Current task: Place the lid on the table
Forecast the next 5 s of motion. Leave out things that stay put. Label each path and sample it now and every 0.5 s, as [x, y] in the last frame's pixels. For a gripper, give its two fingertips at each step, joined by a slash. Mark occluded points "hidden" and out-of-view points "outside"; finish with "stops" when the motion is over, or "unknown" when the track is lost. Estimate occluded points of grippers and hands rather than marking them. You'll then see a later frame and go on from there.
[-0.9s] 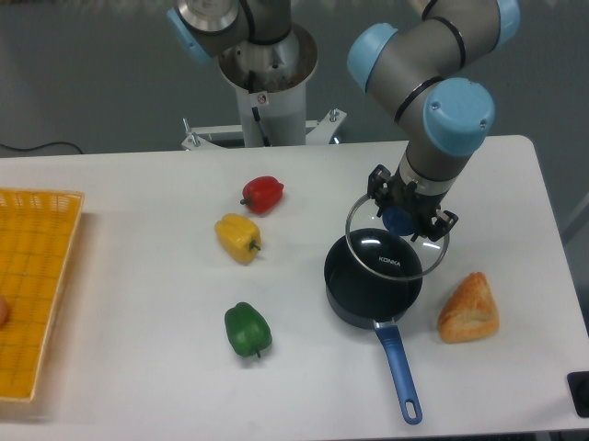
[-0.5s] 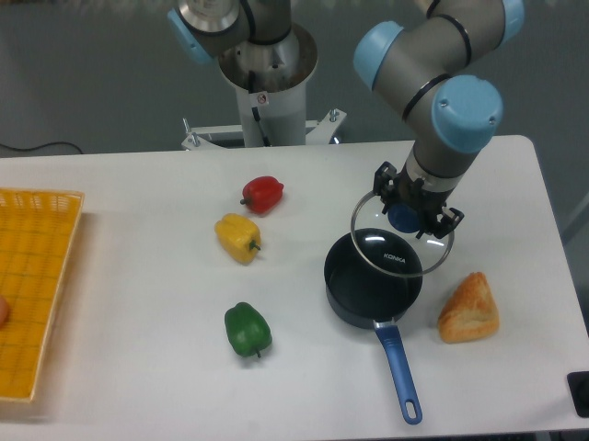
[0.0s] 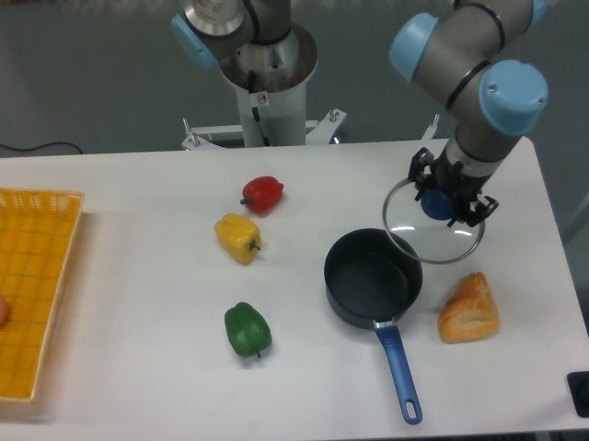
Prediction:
glass lid with blue knob: [433, 220] [460, 214] [471, 215] [468, 222] [461, 225] [456, 228] [453, 231] stops
gripper: [445, 220]/[423, 203] [475, 209]/[454, 192] [486, 218]/[466, 201] [478, 223]/[459, 207] [469, 226]/[450, 209] [466, 228]/[447, 212] [463, 231]/[445, 215] [462, 232]/[443, 216] [462, 232]/[443, 215] [466, 233]/[441, 212] [470, 234]/[441, 210]

